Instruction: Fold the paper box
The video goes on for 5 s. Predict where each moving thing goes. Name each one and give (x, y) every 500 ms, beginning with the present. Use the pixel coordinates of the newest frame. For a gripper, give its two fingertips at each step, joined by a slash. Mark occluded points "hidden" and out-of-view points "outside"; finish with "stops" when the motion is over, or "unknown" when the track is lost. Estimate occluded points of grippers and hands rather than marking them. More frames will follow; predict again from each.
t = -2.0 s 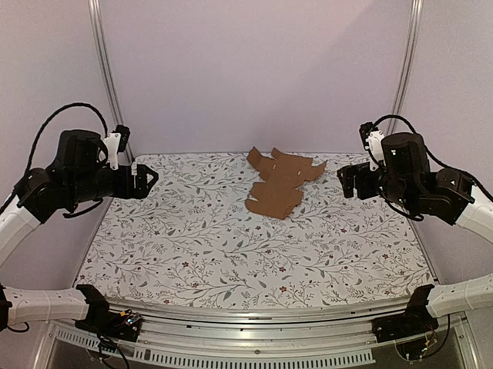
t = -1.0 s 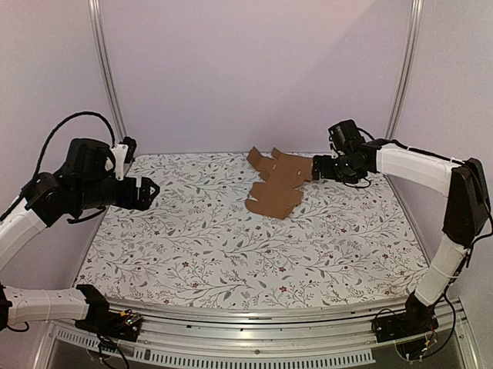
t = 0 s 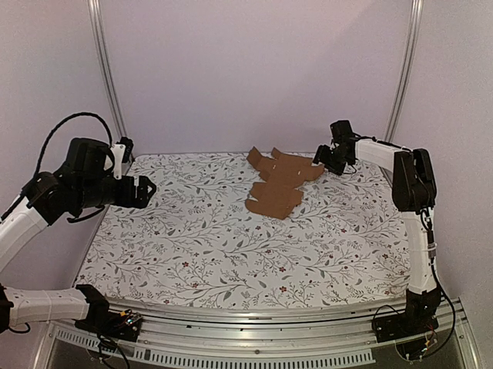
brown cardboard box blank: (281, 181) (277, 185) (274, 189) (270, 192) (271, 192) (262, 201) (253, 200) (242, 202) (238, 204) (233, 211) (230, 220)
robot's left gripper: (125, 184)/(155, 189) (124, 185)/(154, 189) (122, 185)/(152, 188) (117, 183)/(147, 185) (119, 181)/(147, 181) (149, 186)/(169, 183) (167, 193)/(180, 188) (171, 193)/(181, 188) (174, 191)/(178, 190) (175, 195)/(175, 195) (168, 191)/(168, 191)
robot's right gripper: (315, 160)/(330, 168) (320, 167)/(323, 169) (318, 170)/(318, 170) (308, 164)/(308, 164) (311, 152)/(312, 152) (313, 161)/(313, 161) (306, 161)/(306, 161) (301, 162)/(301, 162) (298, 163)/(298, 163) (296, 166)/(302, 167) (310, 165)/(331, 155)

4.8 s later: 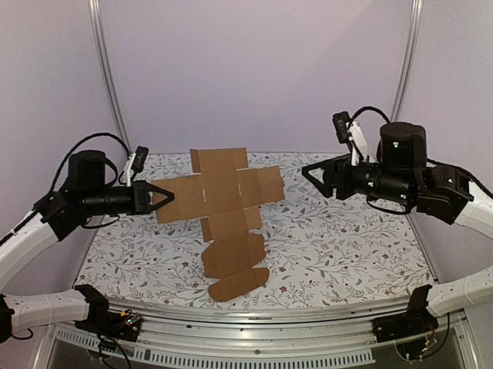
brown cardboard box blank: (227, 215) (233, 227) (236, 239) (234, 252) (232, 264) (238, 265) (240, 267) (238, 271) stops
robot's left gripper: (173, 196)/(173, 196) (166, 188)/(166, 188) (184, 224)/(184, 224) (183, 231)/(183, 231) (195, 229)/(195, 229) (201, 229)/(202, 229) (203, 234)/(203, 234) (202, 238)/(203, 238) (200, 238)/(200, 238) (199, 238)/(199, 238) (186, 224)/(198, 231)
robot's right gripper: (303, 171)/(320, 166) (310, 157)/(333, 141) (303, 170)/(328, 147) (284, 193)/(306, 170) (274, 200)/(289, 184) (271, 215)/(279, 205) (267, 221)/(273, 213) (263, 225)/(267, 219) (261, 229)/(264, 224) (262, 229)/(262, 229) (266, 233)/(266, 233)

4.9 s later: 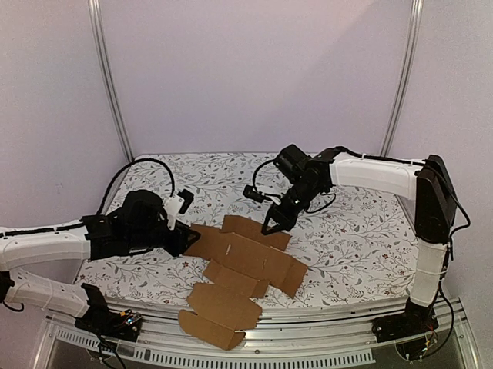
brown cardboard box blank: (238, 275) (239, 272) (240, 269) (241, 266) (240, 263) (239, 258) (241, 262) (241, 269) (241, 275) stops
robot's left gripper: (190, 230)/(200, 236) (188, 200)/(200, 203) (213, 214)/(213, 214) (226, 219)/(226, 219) (237, 220)/(237, 220) (239, 223)/(239, 223) (208, 227)/(208, 227) (208, 246)/(208, 246) (207, 253)/(208, 253) (212, 262)/(212, 262) (220, 265)/(220, 265)
robot's right gripper: (264, 233)/(264, 233) (266, 231)/(266, 230) (265, 229)/(265, 228) (261, 227)/(262, 226) (262, 225)/(262, 225) (261, 223)/(261, 222) (263, 225)/(264, 225) (264, 235)/(264, 234) stops

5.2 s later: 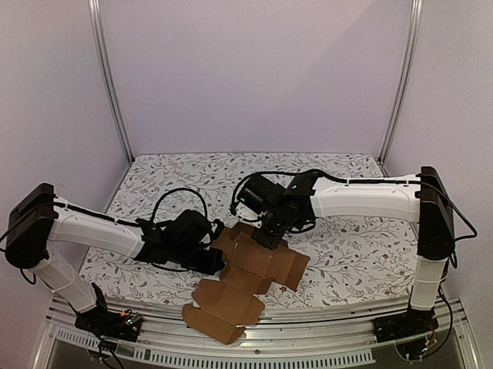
brown cardboard box blank: (243, 277) (244, 278) (247, 272) (250, 271) (250, 275) (250, 266) (249, 262) (252, 269) stops
robot's left gripper: (224, 266)/(224, 266) (233, 274)/(233, 274) (228, 248)/(228, 248) (192, 227)/(192, 227) (180, 239)/(180, 239) (196, 240)/(196, 240) (208, 238)/(208, 238) (217, 245)/(217, 245) (222, 249)/(224, 249) (223, 253)/(225, 254) (225, 258)/(229, 260)
robot's right gripper: (265, 234)/(265, 234) (268, 238)/(269, 237) (271, 234)/(271, 234) (267, 231)/(267, 231) (263, 236)/(263, 236) (259, 230)/(259, 230) (255, 229)/(255, 229) (258, 236)/(258, 236) stops

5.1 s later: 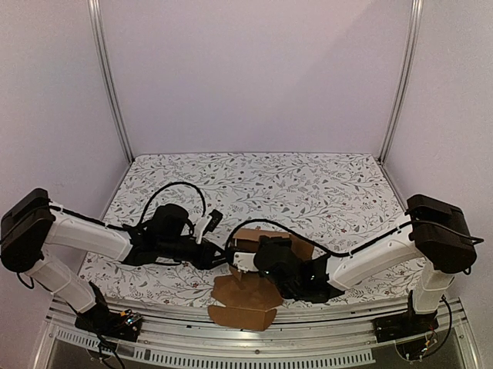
brown cardboard box blank: (254, 272) (255, 274) (254, 275) (253, 279) (253, 283) (252, 289) (251, 295) (251, 297) (249, 302) (245, 306) (244, 306)
robot's left gripper: (226, 255)/(231, 258) (231, 256)/(238, 260) (233, 257)/(240, 262) (228, 255)/(237, 261) (230, 256)/(239, 262) (231, 264)/(240, 270) (227, 270)/(235, 275) (230, 270)/(237, 276) (227, 273)/(235, 279) (228, 277)/(232, 280) (236, 273)/(237, 274)
robot's right gripper: (262, 238)/(262, 238) (264, 239)/(264, 239) (263, 243)/(263, 242) (264, 248)/(264, 247) (265, 251)/(265, 250) (265, 256)/(265, 256) (261, 261)/(261, 261) (260, 262)/(260, 262) (259, 269)/(259, 268) (258, 272)/(258, 272) (246, 283)/(249, 266)

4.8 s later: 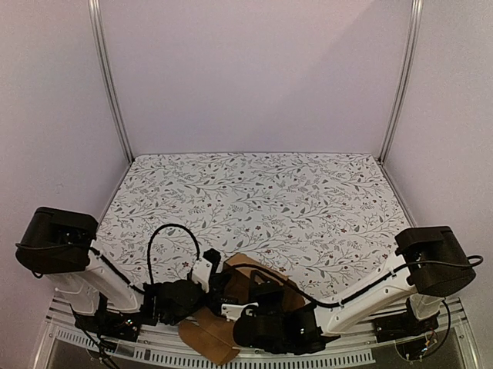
brown cardboard box blank: (241, 307) (248, 304) (255, 288) (257, 283) (257, 283) (257, 283) (251, 292) (248, 293) (247, 291) stops
robot's left gripper: (230, 275)/(231, 276) (244, 265)/(244, 266) (252, 247)/(253, 248) (258, 252)/(258, 253) (261, 254)/(261, 255) (259, 253)/(260, 255) (255, 258)/(257, 261) stops
robot's right gripper: (253, 280)/(254, 271) (237, 273)/(248, 243) (257, 229)/(278, 200) (279, 214)/(284, 211) (266, 224)/(266, 224) (255, 234)/(255, 234) (250, 243)/(251, 243) (249, 247)/(250, 247) (265, 232)/(265, 231) (264, 221)/(264, 221) (245, 240)/(245, 240)

